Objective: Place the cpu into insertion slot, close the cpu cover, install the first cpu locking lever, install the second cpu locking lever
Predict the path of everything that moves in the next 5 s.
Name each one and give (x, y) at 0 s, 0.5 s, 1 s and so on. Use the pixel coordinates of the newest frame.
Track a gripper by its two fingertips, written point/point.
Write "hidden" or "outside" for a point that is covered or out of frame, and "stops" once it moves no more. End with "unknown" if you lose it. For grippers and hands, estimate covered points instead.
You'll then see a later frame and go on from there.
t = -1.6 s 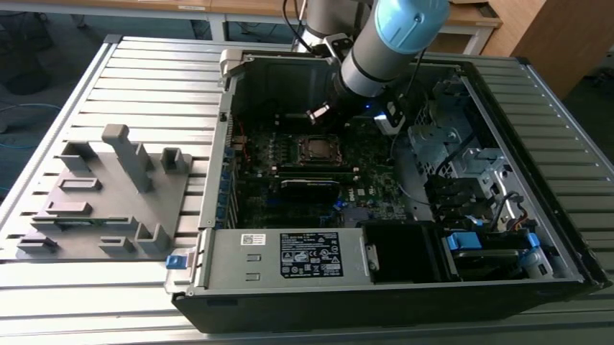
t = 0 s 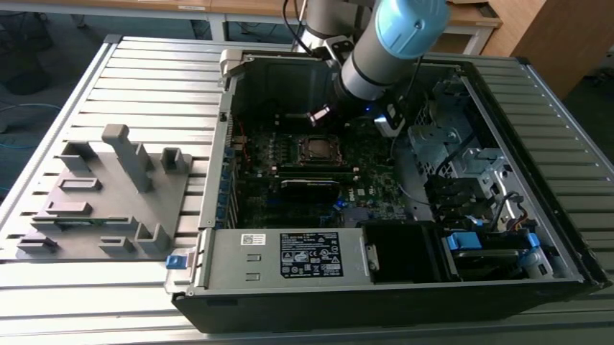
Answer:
gripper: (326, 132)/(326, 132) (326, 132)/(326, 132) (326, 131)/(326, 131) (326, 131)/(326, 131) (327, 130)/(327, 130) (327, 127)/(327, 127) (327, 124)/(327, 124) (328, 121)/(328, 121) (328, 119)/(328, 119) stops

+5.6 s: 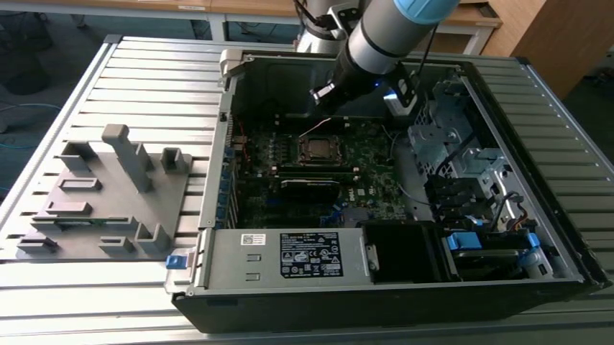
gripper: (329, 111)/(329, 111) (330, 111)/(330, 111) (332, 111)/(332, 111) (335, 111)/(335, 111) (336, 111)/(336, 111) (338, 111)/(337, 111) (341, 112)/(341, 112) (344, 115)/(344, 115) (342, 116)/(342, 116) (338, 116)/(338, 116) (335, 117)/(335, 117)

